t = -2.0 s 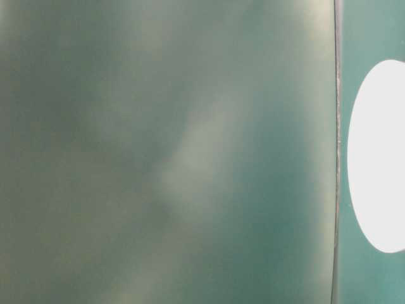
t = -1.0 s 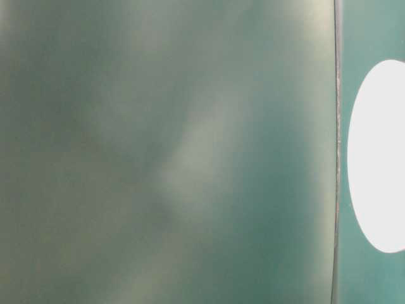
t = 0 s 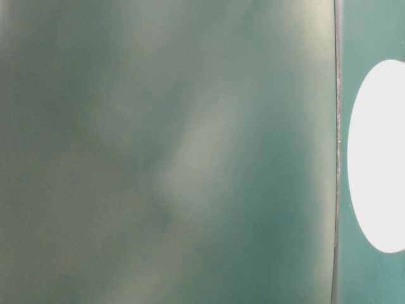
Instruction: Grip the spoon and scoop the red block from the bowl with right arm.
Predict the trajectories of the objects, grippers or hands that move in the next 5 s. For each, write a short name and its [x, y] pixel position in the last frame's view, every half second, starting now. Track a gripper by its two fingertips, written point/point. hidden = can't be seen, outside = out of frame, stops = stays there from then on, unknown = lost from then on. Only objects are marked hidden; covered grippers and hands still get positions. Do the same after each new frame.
red plastic spoon: hidden hidden hidden hidden hidden [338, 22] [304, 44] [270, 66] [235, 87] [278, 98] [321, 96]
black robot gripper: outside outside outside outside outside outside outside outside [214, 63]/[223, 58] [255, 84]/[262, 79] [298, 83]/[302, 81]

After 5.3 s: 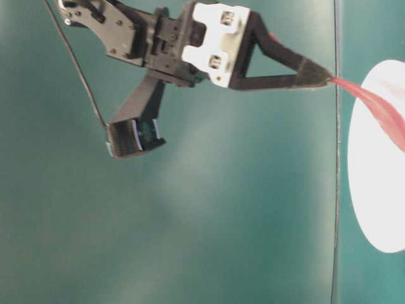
red plastic spoon: [351, 92] [366, 94] [381, 97] [389, 113] [380, 142] [367, 155] [355, 146] [345, 123] [343, 103] [328, 110] [277, 116]
small orange-red block: hidden hidden hidden hidden [404, 213] [396, 214] [377, 204] [358, 182] [352, 160] [332, 166] [283, 173]
black robot gripper: [330, 80]/[333, 79] [345, 83]/[348, 83] [361, 86]/[362, 86] [370, 101]/[371, 102] [362, 130]/[363, 129] [349, 143]/[351, 142] [337, 131]/[339, 130] [328, 105]/[331, 103] [328, 84]/[331, 83] [312, 90]/[317, 88] [260, 96]/[267, 93]

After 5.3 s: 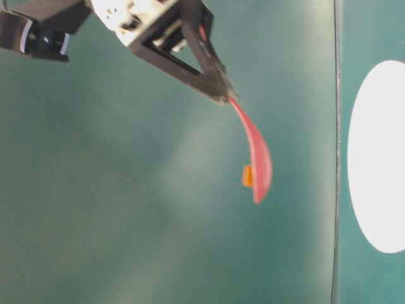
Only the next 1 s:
red plastic spoon: [244, 120] [193, 103] [187, 106]
small orange-red block: [251, 176] [195, 162] [189, 165]
black robot gripper: [225, 100]/[234, 96] [174, 81]/[184, 78] [169, 85]/[179, 81]

